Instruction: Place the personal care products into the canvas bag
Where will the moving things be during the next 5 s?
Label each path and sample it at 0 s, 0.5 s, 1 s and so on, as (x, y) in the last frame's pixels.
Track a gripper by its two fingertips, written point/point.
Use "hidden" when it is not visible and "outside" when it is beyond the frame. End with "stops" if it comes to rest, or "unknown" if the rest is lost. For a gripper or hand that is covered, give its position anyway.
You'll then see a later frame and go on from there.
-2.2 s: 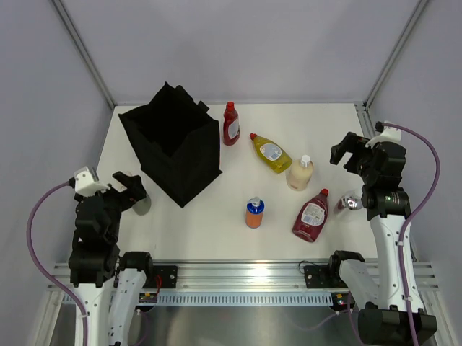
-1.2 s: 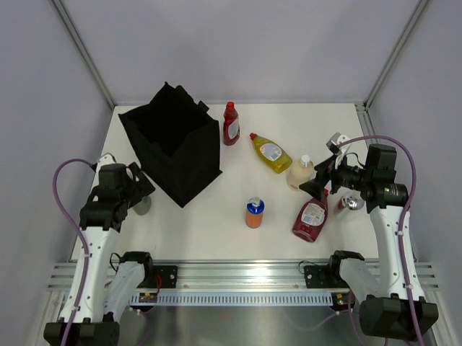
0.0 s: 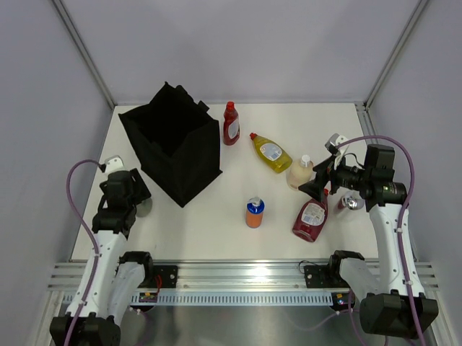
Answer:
grey-green bottle: (137, 197) (126, 180) (145, 146) (169, 110) hidden hidden hidden hidden hidden hidden hidden
robot's left gripper: (123, 194)/(141, 186) (111, 181)/(129, 171) (116, 125)/(134, 116) (154, 102)/(173, 97) (179, 132)/(195, 130) (187, 124)/(207, 122) (177, 108)/(202, 108) (153, 135)/(179, 141) (173, 165)/(192, 174) (199, 174)/(213, 186) (242, 190)/(257, 210)
robot's right gripper: (299, 187)/(313, 169) (299, 186)/(312, 169) (299, 186)/(313, 170) (299, 187)/(313, 170) (299, 187)/(313, 171) (300, 186)/(314, 171) (303, 185)/(319, 170) (300, 173)/(320, 165) (294, 169)/(313, 161) (295, 171)/(310, 166) (293, 177)/(309, 170)

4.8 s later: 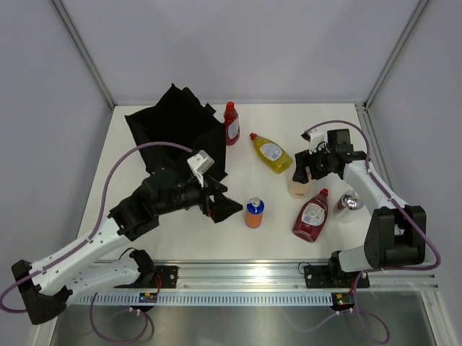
cream pump bottle: (302, 180) (296, 171) (295, 169) hidden (271, 172) (251, 168) (219, 136) (180, 98) (177, 122) (180, 134) (182, 142)
robot's left gripper: (228, 189)/(242, 205) (270, 178)/(286, 200) (277, 159)/(297, 179) (281, 161)/(297, 178) (264, 167)/(279, 184) (246, 165)/(261, 182) (221, 127)/(240, 140) (171, 91)/(194, 91) (165, 126)/(185, 124) (170, 127)/(193, 125) (175, 119)/(198, 118)
robot's right gripper: (295, 178)/(310, 171) (287, 169)/(300, 163) (284, 169)/(294, 163) (283, 170)/(292, 163) (283, 172)/(292, 161) (288, 155)/(297, 143) (298, 158)/(307, 144) (294, 170)/(300, 159) (293, 171)/(299, 162) (292, 173)/(298, 163) (290, 185)/(295, 172)

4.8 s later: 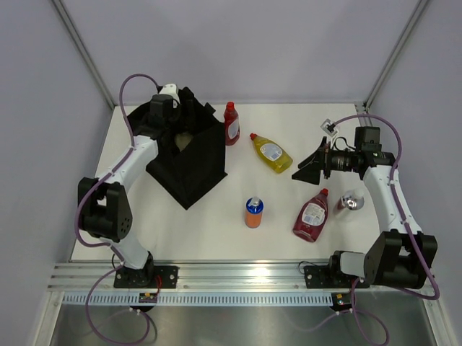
cream pump bottle: (182, 139) (181, 146) (181, 146) (181, 146) (181, 146) (181, 146) (181, 146) hidden hidden hidden (181, 149)
orange bottle with blue top: (253, 213) (253, 213) (253, 212) (253, 211) (255, 210) (212, 128) (181, 124) (175, 153) (173, 161) stops
robot's left gripper: (171, 123)/(194, 121) (167, 105)/(191, 108) (159, 157)/(181, 163) (153, 165)/(176, 171) (150, 172)/(172, 177) (145, 176)/(167, 180) (142, 183)/(165, 186) (145, 186)/(168, 190) (143, 189)/(167, 194) (143, 191)/(167, 196) (153, 188)/(174, 195)
robot's right gripper: (293, 176)/(298, 165) (277, 214)/(280, 190) (257, 214)/(261, 191) (251, 218)/(252, 197) (253, 215)/(253, 200) (214, 130)/(217, 113) (173, 117)/(181, 105) (175, 158)/(178, 144) (168, 163)/(173, 151) (168, 169)/(178, 153) (170, 157)/(177, 138)

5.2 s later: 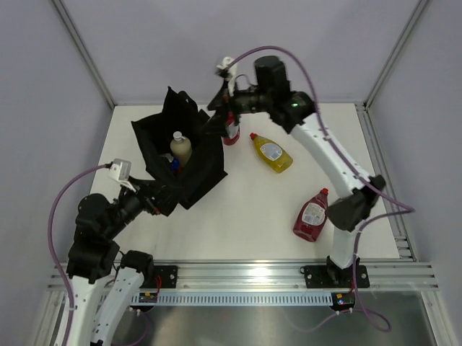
dark red bottle: (311, 217) (311, 217) (311, 217) (313, 217) (318, 219) (298, 218) (257, 218) (240, 185) (207, 148) (179, 120) (181, 138)
robot's left gripper: (166, 181)/(185, 187) (236, 198)/(253, 212) (290, 196)/(311, 210) (301, 210)/(320, 224) (310, 216)/(326, 227) (295, 219)/(302, 224) (253, 218)/(261, 224) (237, 188)/(246, 194) (184, 118)/(196, 118) (174, 125)/(185, 126) (177, 139)/(187, 140)
robot's right gripper: (200, 131)/(206, 109) (299, 145)/(317, 136) (321, 166)/(343, 164) (332, 163)/(353, 165) (331, 163)/(352, 164) (331, 164)/(351, 165) (330, 164)/(351, 164) (328, 166)/(348, 165) (327, 167)/(346, 165) stops

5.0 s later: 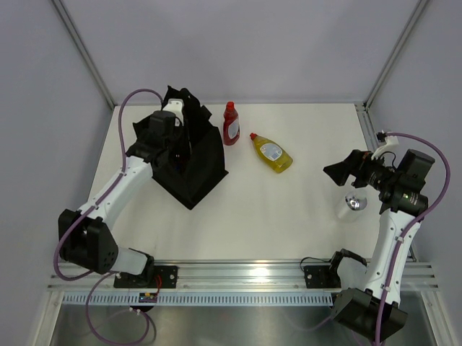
dark red bottle: (181, 138) (193, 144) (193, 144) (193, 144) (193, 144) (193, 144) (193, 144) hidden hidden hidden hidden
bright red bottle: (231, 125) (231, 125) (231, 125) (231, 125) (234, 124) (238, 122) (234, 116) (205, 126) (176, 136) (163, 139) (170, 140)
robot's left gripper: (177, 139)/(187, 140) (172, 131)/(197, 132) (155, 122)/(183, 126) (153, 173)/(176, 173) (152, 178)/(174, 177) (153, 179)/(175, 177) (147, 186)/(169, 186) (143, 193)/(165, 194) (140, 197)/(162, 197) (139, 201)/(161, 200) (142, 202)/(163, 200)
robot's right gripper: (325, 168)/(344, 166) (325, 167)/(342, 163) (266, 143)/(287, 135) (225, 120)/(247, 118) (218, 111)/(239, 113) (226, 115)/(238, 117) (224, 101)/(235, 95) (158, 110)/(165, 94) (163, 141)/(170, 130) (149, 150)/(155, 140) (165, 142)/(174, 129)

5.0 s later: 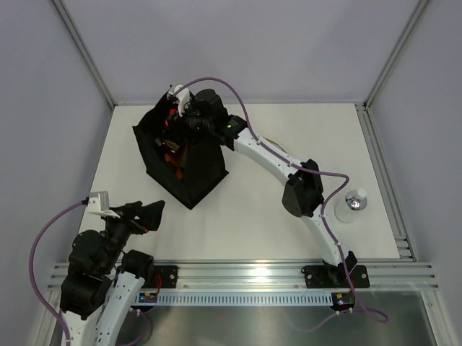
bright red bottle: (170, 139) (178, 159) (180, 172) stops
shiny silver bottle: (350, 205) (350, 205) (350, 205) (350, 205) (350, 205) (351, 206) (349, 204) (319, 170) (297, 165) (284, 169) (282, 171)
robot's left gripper: (141, 201)/(162, 200) (156, 198)/(175, 200) (179, 186)/(195, 193) (222, 205)/(233, 222) (236, 208)/(248, 226) (235, 211)/(247, 229) (236, 210)/(248, 228) (244, 187)/(259, 209) (256, 159)/(269, 184) (265, 161)/(275, 187) (268, 164)/(276, 190)
robot's right gripper: (163, 138)/(171, 127) (173, 160)/(181, 142) (239, 117)/(250, 94) (309, 179)/(329, 163) (335, 205)/(353, 188) (346, 213)/(363, 196) (349, 212)/(364, 200) (310, 169)/(322, 160) (292, 175)/(298, 164) (280, 181)/(284, 170) (279, 183)/(282, 172)

